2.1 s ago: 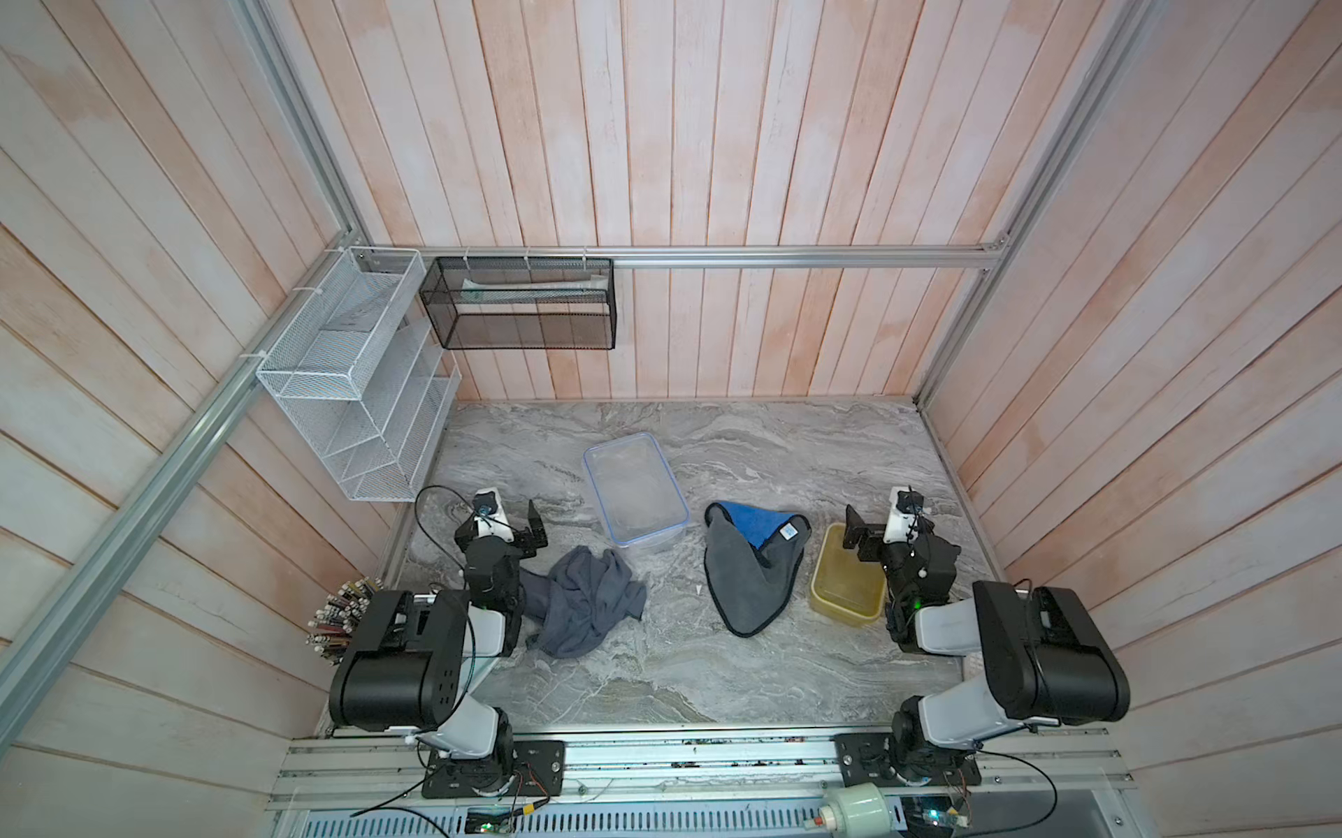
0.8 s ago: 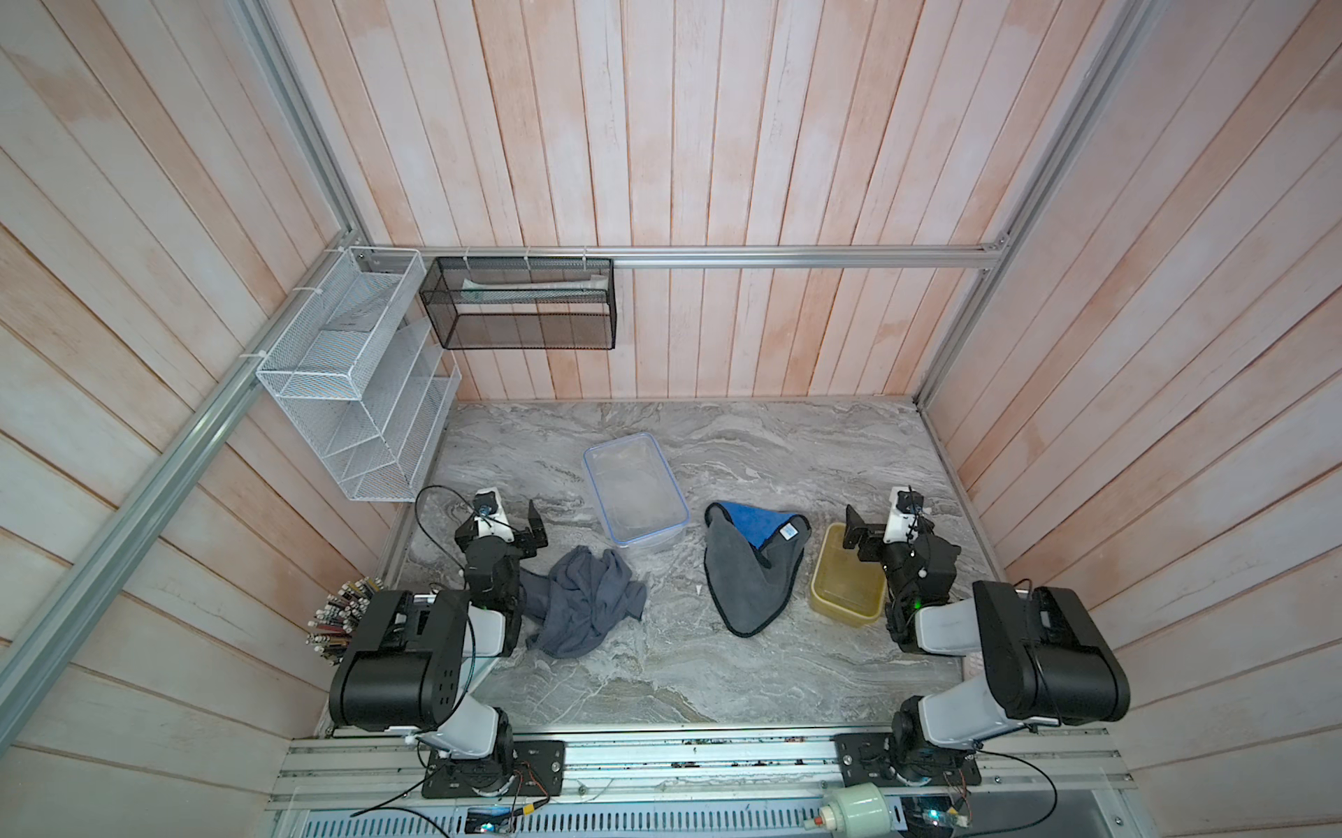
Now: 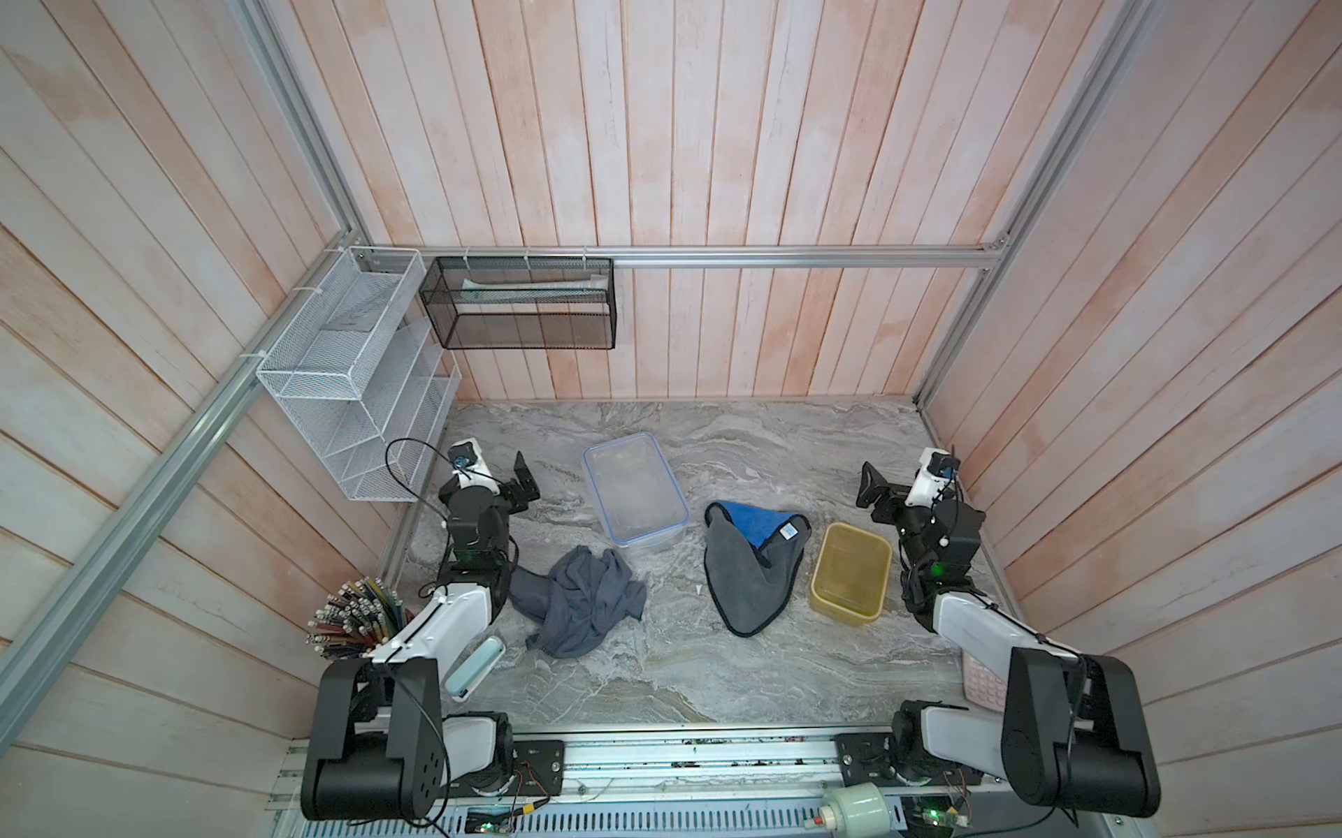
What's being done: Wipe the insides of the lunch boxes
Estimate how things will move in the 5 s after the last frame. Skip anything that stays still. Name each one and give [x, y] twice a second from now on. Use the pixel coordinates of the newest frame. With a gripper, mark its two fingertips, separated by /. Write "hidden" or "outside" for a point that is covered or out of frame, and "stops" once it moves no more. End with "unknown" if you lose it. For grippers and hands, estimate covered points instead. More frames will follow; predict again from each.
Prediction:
robot's left gripper: [467, 471]/[519, 456] [534, 477]/[585, 466] [558, 498]/[604, 484] [569, 503]/[612, 488] [575, 506]/[618, 491] [583, 511]/[624, 495] [580, 494]/[619, 476] [586, 493]/[622, 475] [590, 492]/[623, 475] [592, 492]/[623, 473] [595, 507]/[627, 486]
robot's right gripper: [867, 465]/[917, 472] [817, 444]/[836, 457] [727, 447]/[735, 461] [687, 454]/[693, 468] [670, 471]/[677, 486] [660, 470]/[666, 485] [688, 451]/[693, 472] [667, 462]/[673, 482] [662, 464]/[666, 484] [666, 466]/[667, 477] [669, 462]/[669, 464]

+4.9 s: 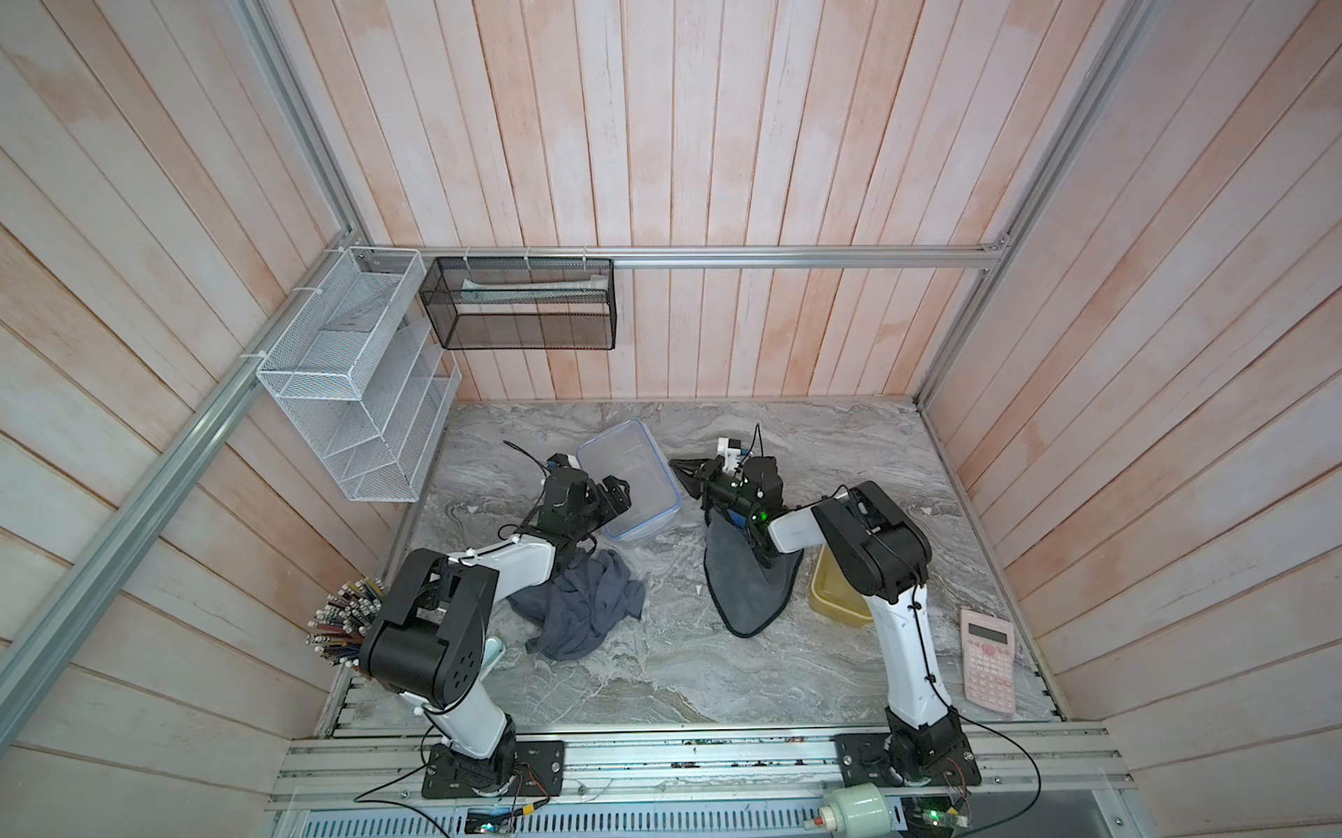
robot's left gripper: [596, 507]/[627, 486] [596, 508]/[629, 487] [597, 510]/[629, 489] [597, 509]/[631, 489] [593, 502]/[628, 482] [568, 448]/[607, 431] [575, 422]/[615, 413] [593, 418]/[630, 415] [605, 427]/[636, 426] [600, 434]/[629, 435] [584, 426]/[618, 425]
robot's right gripper: [668, 462]/[669, 465] [666, 462]/[667, 476] [667, 464]/[667, 468] [666, 464]/[667, 475] [673, 467]/[675, 486] [681, 470]/[687, 490] [685, 487]/[696, 506] [670, 510]/[681, 525] [660, 514]/[671, 528] [662, 498]/[673, 512] [667, 495]/[678, 509]

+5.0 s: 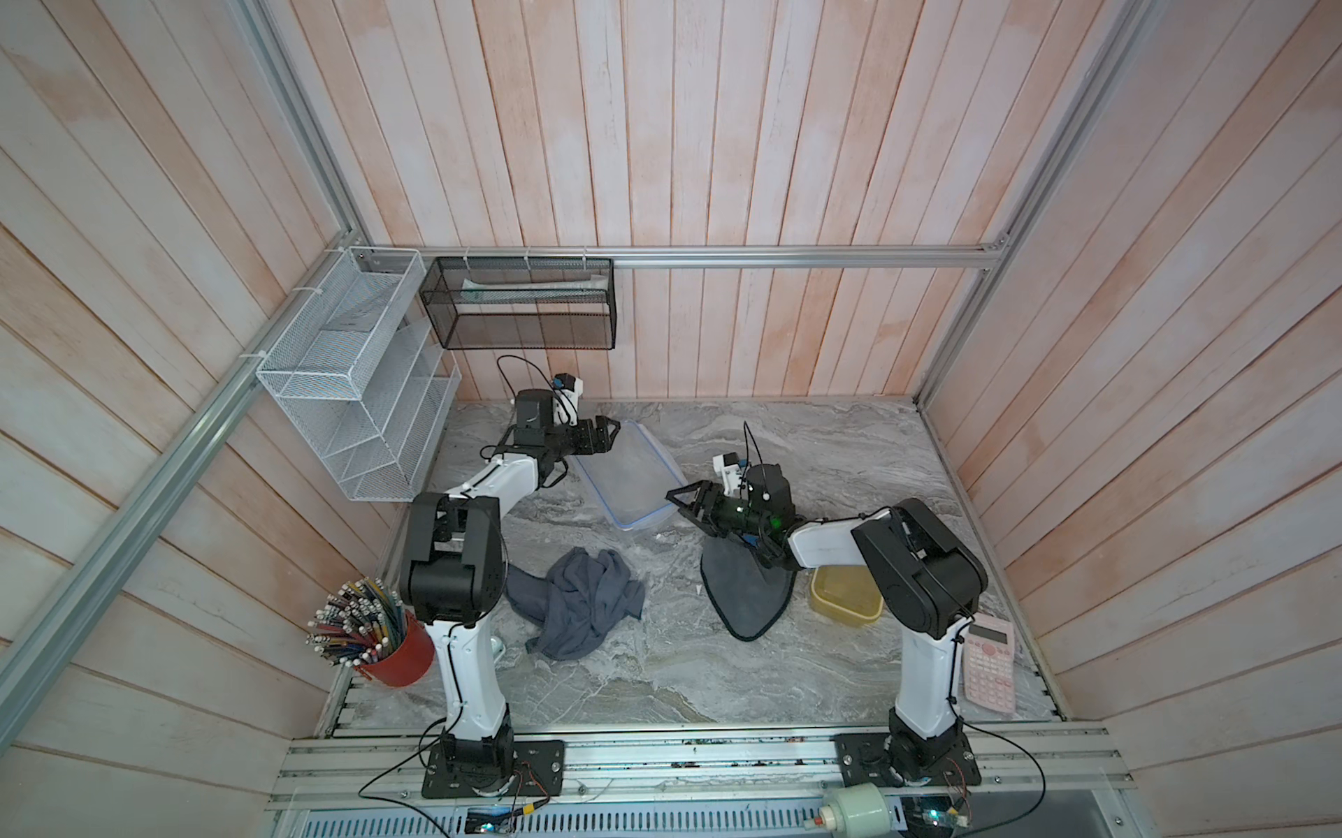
robot's left gripper: [584, 426]/[618, 425] [582, 422]/[617, 422] [585, 440]/[615, 441] [579, 461]/[609, 460] [576, 493]/[610, 489] [569, 519]/[605, 508] [553, 515]/[592, 496] [558, 515]/[594, 493] [564, 509]/[596, 485] stops
robot's right gripper: [667, 495]/[678, 509] [663, 499]/[674, 512] [664, 498]/[674, 512] [675, 489]/[686, 503] [679, 480]/[691, 493] [673, 471]/[685, 484] [680, 472]/[690, 488] [681, 468]/[686, 484] [680, 468]/[683, 483] stops

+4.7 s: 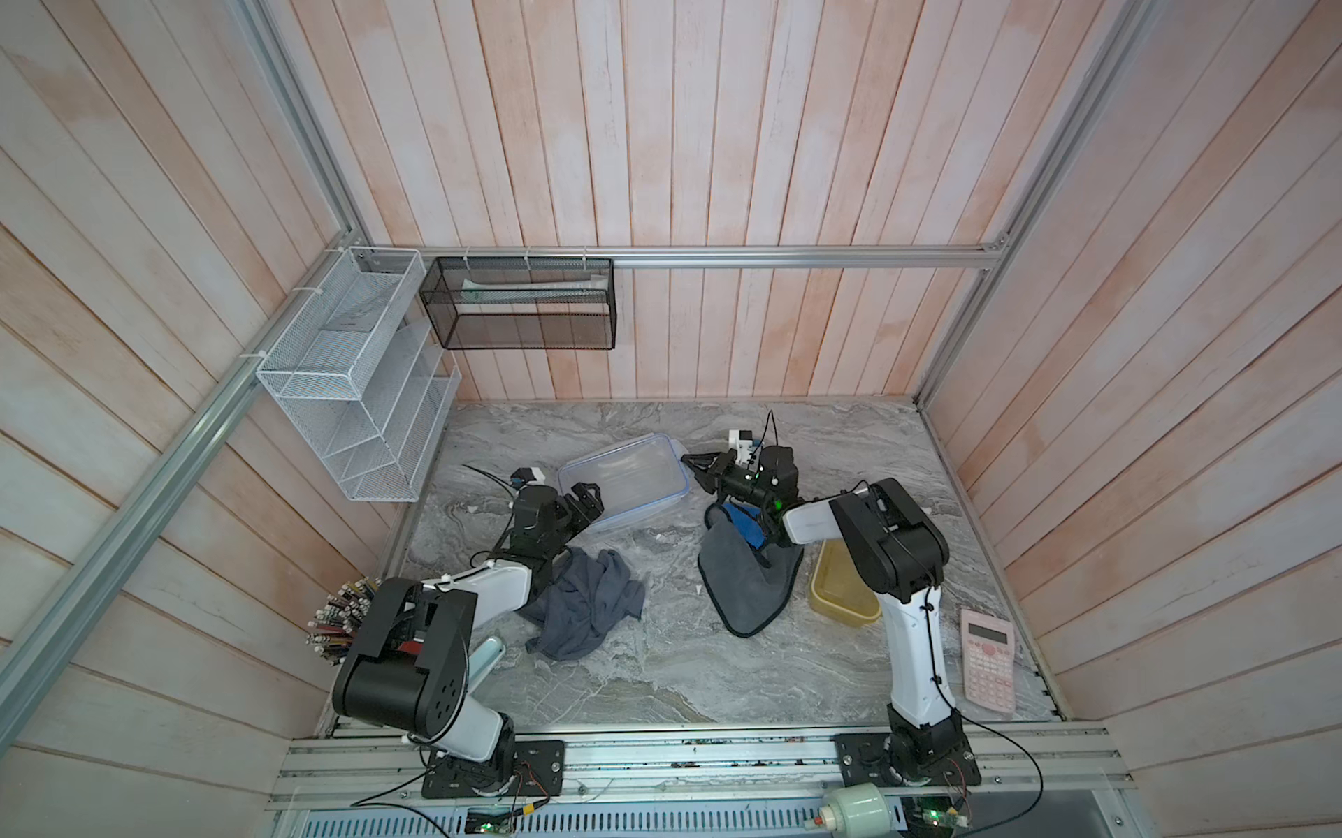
robot's left gripper: [567, 513]/[598, 488] [569, 510]/[603, 487] [572, 485]/[605, 467] [561, 478]/[590, 457] [566, 480]/[588, 456] [575, 491]/[593, 466] [581, 489]/[595, 467] [585, 485]/[594, 466] stops
robot's right gripper: [681, 458]/[681, 461] [681, 469]/[685, 481] [705, 473]/[716, 497] [710, 453]/[721, 465] [677, 452]/[679, 454] [682, 466]/[682, 466] [682, 467]/[682, 467] [674, 469]/[675, 470] [670, 471]/[671, 471] stops

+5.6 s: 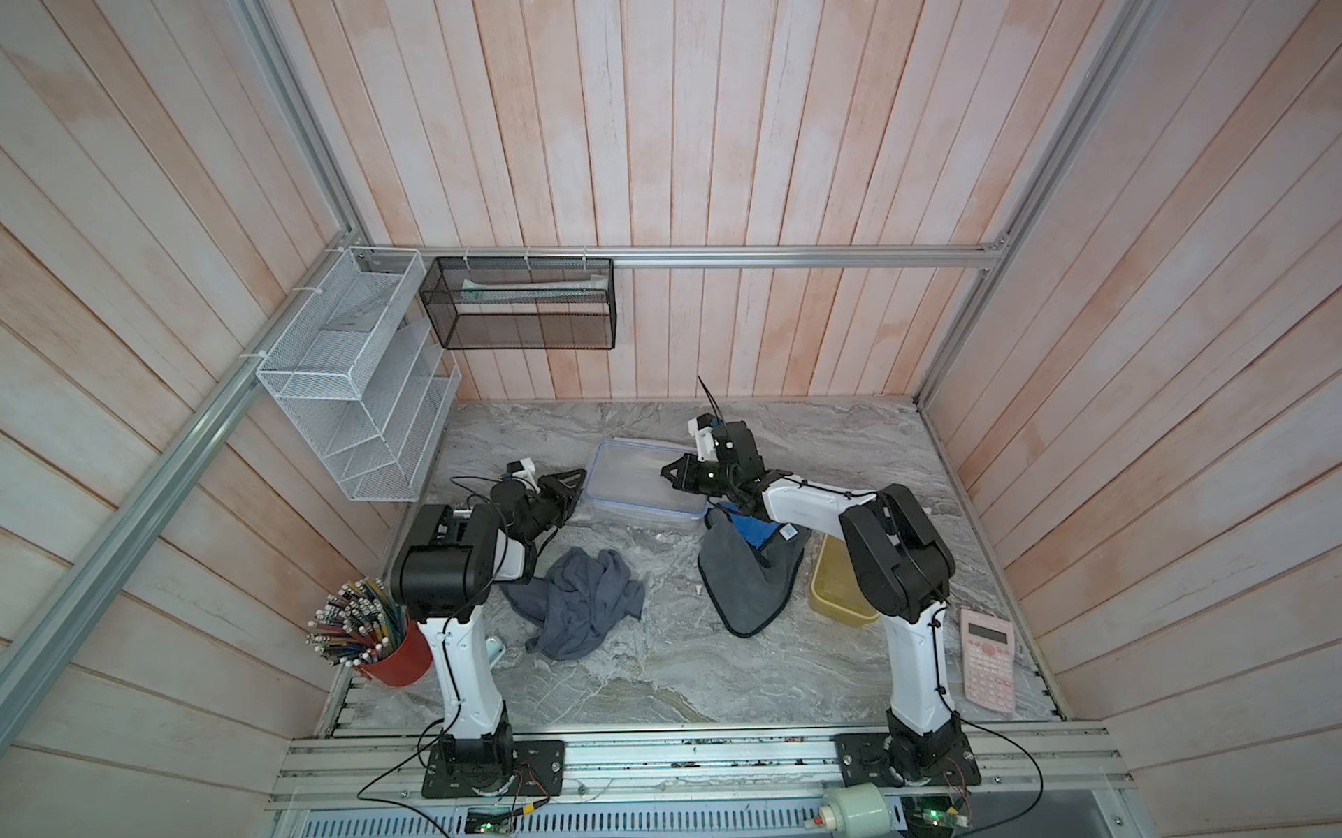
clear lid with blue rim: [648, 476] [648, 476] [648, 476] [648, 476] [651, 476] [652, 476] [639, 477] [622, 488] stops
clear plastic lunch box: [648, 484] [648, 484] [648, 484] [648, 484] [651, 484] [652, 484] [640, 484] [624, 494] stops
robot's left gripper: [584, 478]/[585, 471] [581, 477]/[583, 468] [574, 476]/[581, 454] [567, 489]/[579, 462] [575, 500]/[594, 471] [588, 518]/[607, 488] [595, 512]/[613, 481] [577, 506]/[595, 476] [565, 495]/[588, 469] [577, 501]/[600, 476] [579, 497]/[602, 471]
robot's right gripper: [662, 474]/[663, 475] [662, 475]/[662, 475] [652, 467]/[665, 471] [671, 450]/[691, 456] [713, 431]/[734, 437] [702, 446]/[720, 454] [682, 453]/[697, 460] [666, 487]/[681, 495] [682, 490]/[697, 502] [665, 476]/[679, 489] [654, 474]/[666, 486]

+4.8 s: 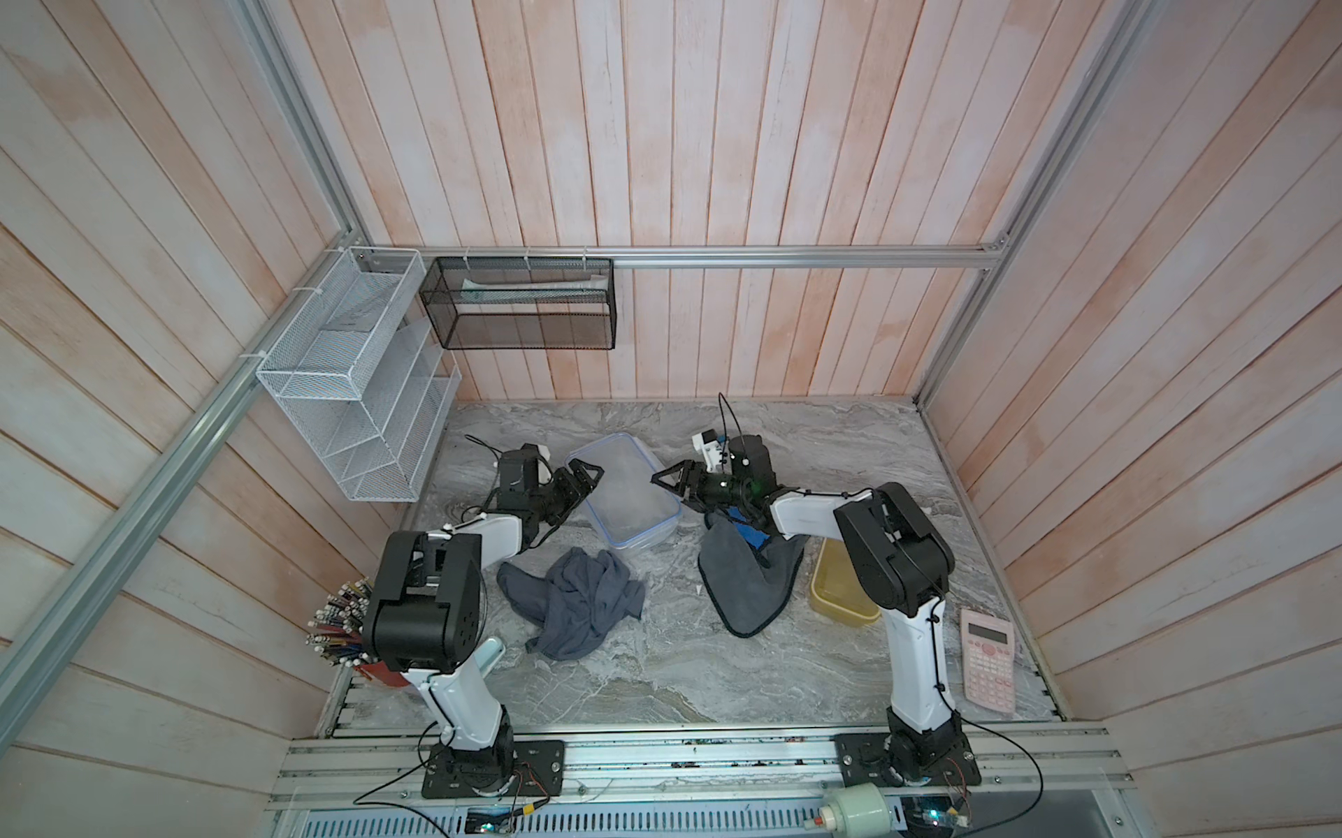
clear lid with blue rim: [621, 490] [623, 486] [623, 482] [623, 478] [623, 473] [616, 470] [609, 467] [637, 436] hidden hidden [684, 446]
robot's left gripper: [579, 496]/[602, 471] [579, 497]/[602, 471] [581, 494]/[603, 467] [576, 492]/[597, 464] [558, 493]/[579, 465] [552, 494]/[573, 465] [547, 493]/[568, 464] [549, 502]/[576, 472] [550, 515]/[580, 486] stops
robot's right gripper: [653, 478]/[665, 490] [654, 464]/[666, 476] [644, 475]/[655, 485] [648, 481]/[651, 483] [643, 471]/[645, 473] [623, 468]/[624, 470] [630, 464]/[632, 465] [684, 412]/[688, 412] [720, 423]/[726, 421] [686, 447]/[693, 444] [659, 464]/[684, 453]

